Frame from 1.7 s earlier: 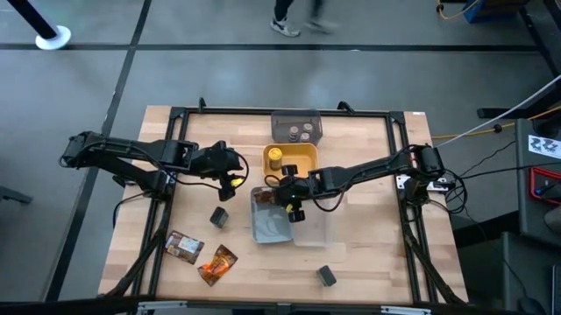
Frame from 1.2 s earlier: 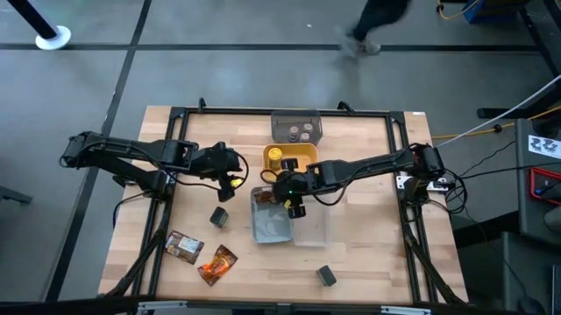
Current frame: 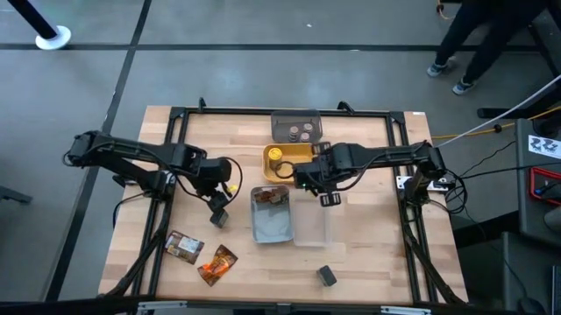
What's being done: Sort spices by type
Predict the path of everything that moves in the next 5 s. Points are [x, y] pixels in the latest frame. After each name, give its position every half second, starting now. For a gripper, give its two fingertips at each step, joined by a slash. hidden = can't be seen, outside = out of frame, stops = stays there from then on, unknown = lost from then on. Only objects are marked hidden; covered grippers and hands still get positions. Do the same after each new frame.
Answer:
small dark spice box: [219, 217] [219, 217] [219, 217] [219, 217] [219, 217] [219, 217] hidden [295, 202] [315, 199] [310, 199] hidden
robot's left gripper: [216, 196]/[222, 206] [212, 204]/[220, 214] [215, 208]/[223, 218] [216, 210]/[224, 220] [217, 212]/[222, 219] [221, 213]/[224, 218] [244, 206]/[246, 212] [290, 194]/[291, 200] [313, 197]/[313, 203] [309, 193]/[308, 199] [305, 195]/[304, 201]
robot's right gripper: [319, 181]/[317, 170] [336, 170]/[337, 158] [346, 172]/[349, 160] [351, 176]/[353, 166] [353, 179]/[356, 169] [351, 181]/[354, 170] [348, 185]/[350, 175] [352, 186]/[354, 175] [357, 177]/[360, 166] stops

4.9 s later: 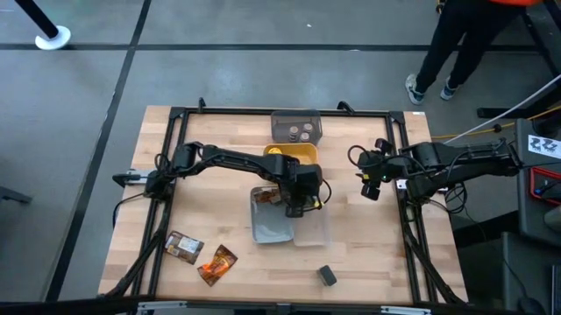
robot's left gripper: [305, 195]/[304, 201] [306, 195]/[305, 203] [309, 194]/[307, 203] [306, 180]/[304, 192] [280, 167]/[278, 180] [255, 168]/[253, 181] [250, 174]/[248, 186] [233, 175]/[231, 187] [230, 178]/[229, 189] [231, 179]/[230, 190] [230, 182]/[229, 194]
robot's right gripper: [356, 174]/[359, 164] [356, 174]/[359, 164] [356, 175]/[359, 164] [353, 182]/[357, 173] [342, 204]/[347, 197] [322, 243]/[328, 236] [323, 252]/[330, 246] [327, 259]/[332, 253] [324, 268]/[329, 262] [327, 273]/[334, 266] [322, 276]/[330, 269]

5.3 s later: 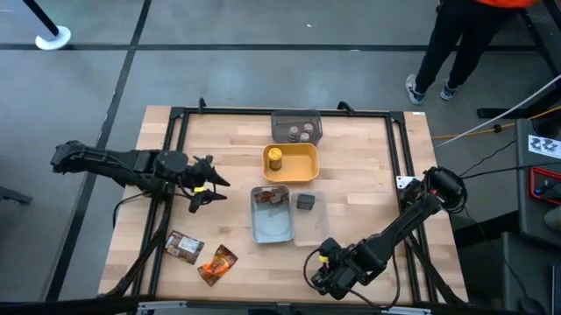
robot's right gripper: [321, 275]/[329, 269] [320, 275]/[328, 268] [323, 270]/[331, 263] [322, 271]/[331, 264] [322, 269]/[330, 262] [323, 268]/[332, 261] [323, 271]/[332, 264] [324, 272]/[332, 265] [323, 271]/[331, 264] [321, 263]/[326, 258] [311, 231]/[315, 223]

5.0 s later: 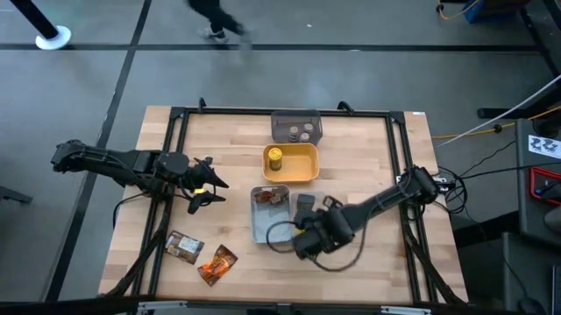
robot's left gripper: [228, 187]/[226, 199] [229, 187]/[226, 199] [229, 187]/[226, 199] [229, 187]/[226, 199] [229, 187]/[226, 199] [229, 187]/[226, 199] [229, 187]/[226, 199] [228, 188]/[226, 199] [227, 203]/[222, 215] [226, 229]/[223, 240] [219, 243]/[220, 253]
robot's right gripper: [311, 231]/[315, 223] [301, 215]/[304, 207] [303, 220]/[306, 212] [303, 222]/[306, 212] [305, 223]/[308, 212] [308, 222]/[311, 211] [310, 216]/[313, 204] [307, 215]/[311, 202] [308, 223]/[311, 210] [310, 229]/[313, 216] [312, 232]/[313, 218]

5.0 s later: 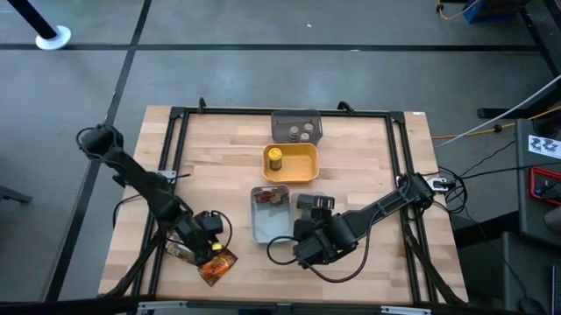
orange spice packet: [217, 265] [217, 265] [217, 265] [217, 264] [218, 262] [224, 264] [247, 234] [264, 214] [274, 209] [279, 207] [279, 209]
robot's left gripper: [219, 243]/[220, 253] [221, 247]/[222, 257] [224, 249]/[225, 259] [225, 254]/[225, 255] [227, 253]/[227, 253] [234, 258]/[234, 258] [247, 229]/[247, 229] [274, 204]/[274, 204] [284, 205]/[284, 205] stops

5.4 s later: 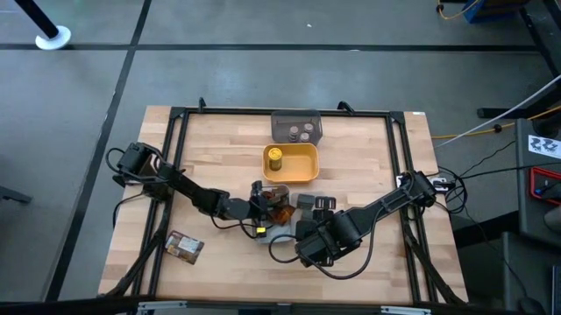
orange spice packet: [279, 211] [278, 210] [278, 207] [279, 212] [276, 216] [273, 220] stops
brown spice packet with white label: [184, 247] [184, 247] [184, 247] [184, 247] [184, 247] [184, 247] hidden hidden hidden [208, 261] [235, 268]
robot's left gripper: [283, 207]/[283, 208] [284, 206]/[284, 207] [285, 199]/[285, 201] [285, 197]/[286, 206] [263, 217]/[262, 226] [207, 242]/[205, 250] [193, 233]/[194, 243] [190, 239]/[188, 254] [188, 238]/[188, 251] [210, 263]/[210, 264] [247, 267]/[247, 267]
robot's right gripper: [315, 235]/[315, 221] [315, 235]/[315, 221] [315, 235]/[315, 221] [315, 235]/[315, 221] [313, 236]/[314, 222] [309, 238]/[311, 224] [308, 239]/[309, 225] [308, 239]/[309, 225] [307, 240]/[308, 225] [296, 245]/[295, 231] [277, 256]/[272, 242]

